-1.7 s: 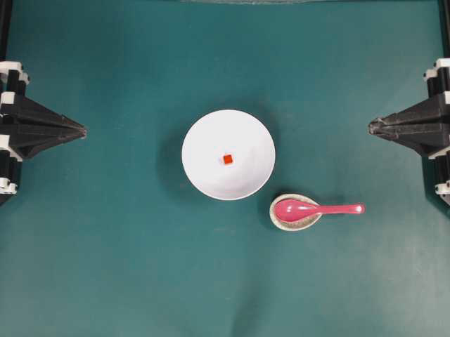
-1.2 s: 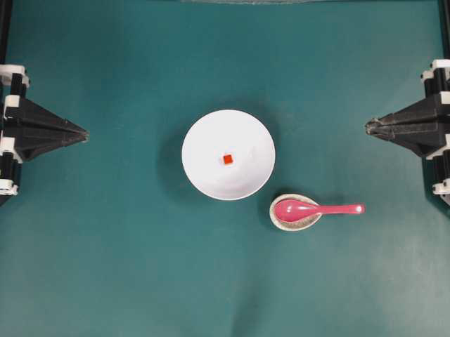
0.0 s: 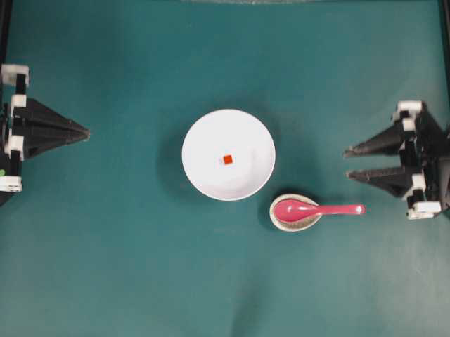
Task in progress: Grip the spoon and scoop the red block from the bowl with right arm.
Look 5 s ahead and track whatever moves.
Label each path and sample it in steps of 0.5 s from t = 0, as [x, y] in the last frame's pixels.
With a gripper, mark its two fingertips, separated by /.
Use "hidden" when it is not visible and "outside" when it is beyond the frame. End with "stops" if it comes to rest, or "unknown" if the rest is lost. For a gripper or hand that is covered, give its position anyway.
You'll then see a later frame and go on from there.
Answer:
robot's right gripper: [353, 183]/[349, 143] [338, 202]/[336, 165] [338, 220]/[334, 181] [334, 225]/[329, 186] [332, 224]/[329, 185] [335, 224]/[333, 185] [336, 224]/[333, 186] [335, 222]/[332, 189] [334, 221]/[331, 191] [334, 219]/[331, 193] [339, 220]/[336, 194]

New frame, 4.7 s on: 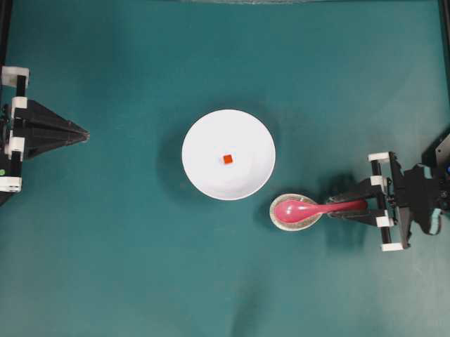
pink soup spoon: [316, 209] [312, 198] [307, 185] [297, 154] [294, 146] [274, 147] [263, 146] [260, 149] [244, 152] [234, 152] [224, 150]
small red block: [228, 159] [228, 159] [228, 159] [228, 159] [228, 159] [228, 159] [228, 159] [228, 159] [220, 160] [210, 156] [201, 152]
robot's right gripper: [336, 218]/[333, 193] [339, 222]/[335, 196] [329, 198]/[326, 170] [318, 164]/[317, 134] [318, 153]/[317, 124] [299, 150]/[299, 123] [280, 152]/[280, 126] [276, 151]/[277, 126] [259, 155]/[260, 130] [246, 160]/[246, 135] [237, 156]/[239, 131]

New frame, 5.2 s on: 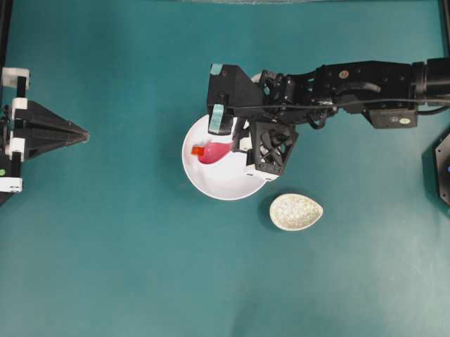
pink soup spoon: [221, 150] [222, 148] [224, 147] [225, 145] [223, 145] [227, 152] [239, 153] [247, 151] [248, 153] stops
small red block: [198, 150] [196, 149] [194, 148] [193, 147] [195, 147] [202, 154] [210, 154] [215, 151] [218, 151] [221, 152] [222, 151]
robot's right gripper: [236, 155]/[239, 131] [236, 153]/[239, 129] [238, 153]/[242, 128] [238, 152]/[242, 128] [234, 151]/[238, 127] [241, 162]/[244, 138] [254, 161]/[258, 136] [270, 164]/[273, 139] [274, 164]/[278, 140] [264, 165]/[268, 141] [263, 164]/[268, 141]

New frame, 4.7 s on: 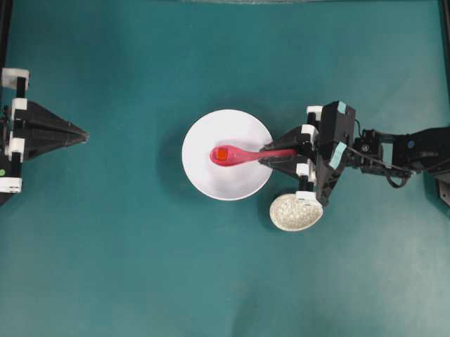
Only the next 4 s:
pink soup spoon: [250, 155] [252, 150] [255, 142] [259, 134] [258, 133] [257, 131] [255, 126] stops
small red block: [221, 154] [223, 148] [225, 141] [226, 134] [225, 132] [224, 130] [221, 125] stops
robot's right gripper: [264, 166]/[268, 142] [264, 162]/[268, 137] [273, 148]/[278, 123] [277, 145]/[280, 118] [275, 143]/[279, 117] [274, 141]/[278, 115] [272, 138]/[276, 111] stops

